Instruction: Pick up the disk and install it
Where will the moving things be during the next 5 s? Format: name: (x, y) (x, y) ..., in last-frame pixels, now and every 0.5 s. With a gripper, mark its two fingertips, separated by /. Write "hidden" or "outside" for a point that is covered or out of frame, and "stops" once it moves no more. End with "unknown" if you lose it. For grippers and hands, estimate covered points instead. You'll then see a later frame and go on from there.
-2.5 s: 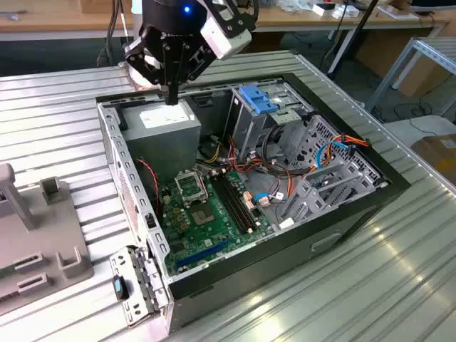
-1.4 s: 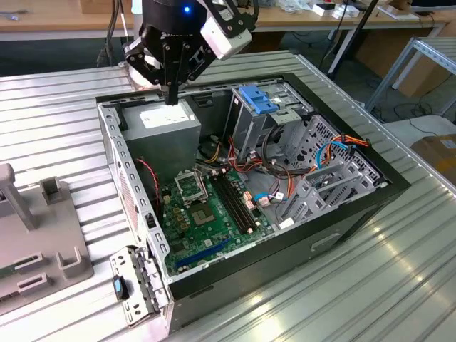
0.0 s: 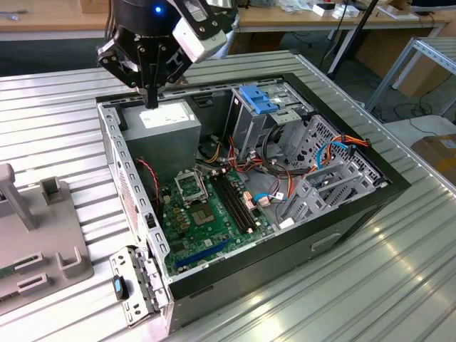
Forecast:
gripper: (152, 107)/(152, 107) (142, 108)/(142, 108) (135, 110)/(135, 110) (122, 112)/(122, 112) (108, 115)/(107, 115) (93, 118)/(92, 118) (81, 120)/(81, 120) (76, 121)/(75, 121) (74, 120)/(74, 120) (70, 113)/(70, 113) (68, 109)/(67, 109)

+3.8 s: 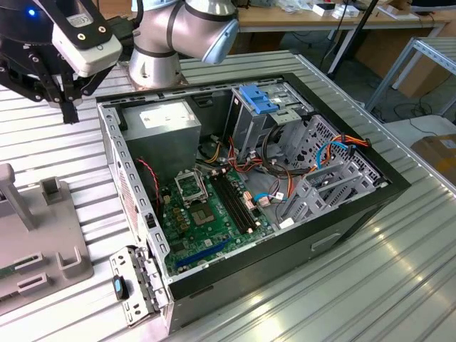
gripper: (75, 121)/(75, 121) (72, 116)/(72, 116) (68, 110)/(68, 110) (68, 109)/(67, 109) (52, 112)/(52, 112) (30, 116)/(30, 116) outside outside outside outside outside

